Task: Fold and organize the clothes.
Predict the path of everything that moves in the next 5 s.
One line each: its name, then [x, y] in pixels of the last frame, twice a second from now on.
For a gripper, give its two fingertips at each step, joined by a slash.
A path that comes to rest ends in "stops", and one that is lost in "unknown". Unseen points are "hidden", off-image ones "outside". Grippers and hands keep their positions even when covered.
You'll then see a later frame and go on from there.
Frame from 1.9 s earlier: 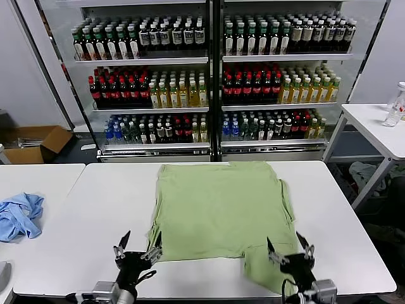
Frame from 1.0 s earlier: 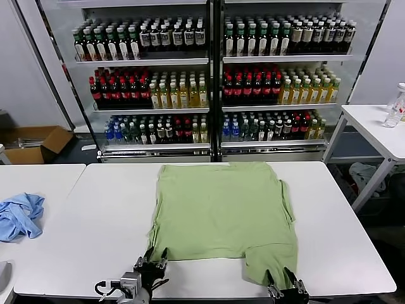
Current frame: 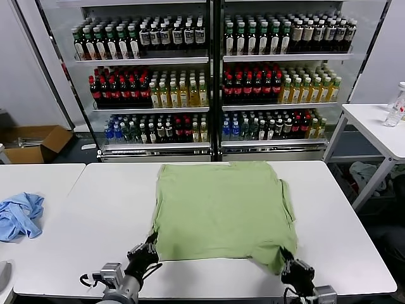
light green shirt: [225, 214] [223, 211] [221, 208] [221, 203] [220, 198] [220, 193] [221, 193] [221, 193] [221, 193] [222, 200] [220, 213]
robot's left gripper: [157, 229]/[158, 229] [153, 223]/[158, 222] [142, 247]/[163, 248] [149, 256]/[158, 256] [153, 243]/[154, 243] [155, 207]/[156, 207] [162, 195]/[168, 194] [153, 212]/[172, 211] [158, 215]/[165, 215] [159, 218]/[161, 218] [147, 244]/[149, 244]
robot's right gripper: [282, 236]/[280, 237] [280, 222]/[278, 222] [278, 219]/[276, 220] [279, 214]/[277, 214] [284, 202]/[282, 202] [282, 190]/[280, 191] [283, 189]/[273, 192] [305, 208]/[282, 212] [292, 220]/[281, 221] [288, 223]/[287, 223] [293, 250]/[291, 250]

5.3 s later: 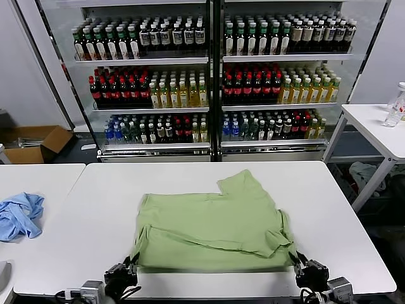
light green shirt: [216, 227] [216, 229] [216, 229] [216, 229] [215, 229] [215, 228] [216, 228] [216, 231] [217, 236] [218, 241] [216, 243]
robot's left gripper: [133, 251]/[138, 251] [121, 224]/[141, 223] [130, 200]/[153, 201] [137, 196]/[158, 195] [148, 199]/[157, 198] [154, 197]/[155, 196] [148, 190]/[149, 190] [149, 210]/[150, 210] [145, 222]/[154, 221] [138, 231]/[160, 232] [147, 236]/[154, 236]
robot's right gripper: [296, 246]/[287, 249] [292, 205]/[269, 209] [273, 181]/[252, 183] [261, 178]/[242, 179] [252, 182]/[245, 182] [248, 177]/[247, 177] [263, 173]/[261, 173] [280, 203]/[278, 203] [287, 227]/[276, 228] [296, 228]/[271, 232] [297, 223]/[270, 226]

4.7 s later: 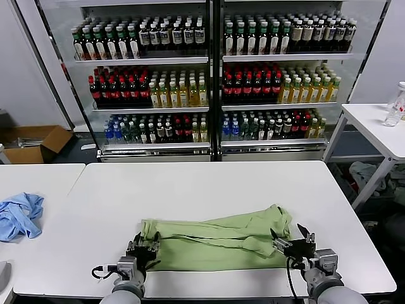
light green shirt: [218, 243] [215, 243] [154, 235] [160, 233] [167, 233] [167, 234] [168, 234] [169, 234] [160, 233] [115, 225] [94, 220]
robot's left gripper: [142, 233]/[158, 233] [145, 235]/[147, 235] [84, 215]/[86, 215] [107, 202]/[108, 201] [170, 206]/[172, 205] [162, 209]/[177, 208] [126, 225]/[149, 224] [135, 229]/[147, 227] [142, 227]/[143, 226] [90, 213]/[91, 212] [83, 200]/[85, 200]
robot's right gripper: [297, 226]/[270, 230] [297, 220]/[270, 223] [297, 212]/[270, 215] [295, 210]/[269, 213] [294, 208]/[268, 212] [295, 207]/[269, 209] [295, 206]/[269, 209] [297, 205]/[270, 207] [299, 205]/[272, 207] [300, 203]/[273, 206] [297, 201]/[269, 204]

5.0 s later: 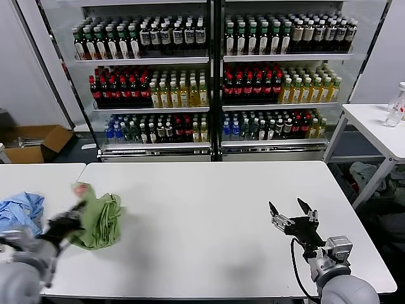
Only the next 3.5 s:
light green shirt: [94, 220] [153, 214] [183, 215] [188, 216] [192, 215] [197, 213] [221, 207] [221, 207]
robot's left gripper: [83, 200]/[85, 200] [169, 199]/[170, 199] [208, 196]/[215, 195] [174, 195]/[195, 194] [129, 203]/[153, 200] [121, 206]/[147, 203] [126, 209]/[152, 207] [126, 210]/[153, 210]
robot's right gripper: [297, 201]/[269, 204] [296, 202]/[268, 204] [294, 198]/[267, 201] [267, 203]/[243, 206] [231, 208]/[212, 211] [230, 203]/[224, 205] [259, 187]/[250, 189] [291, 180]/[266, 185]

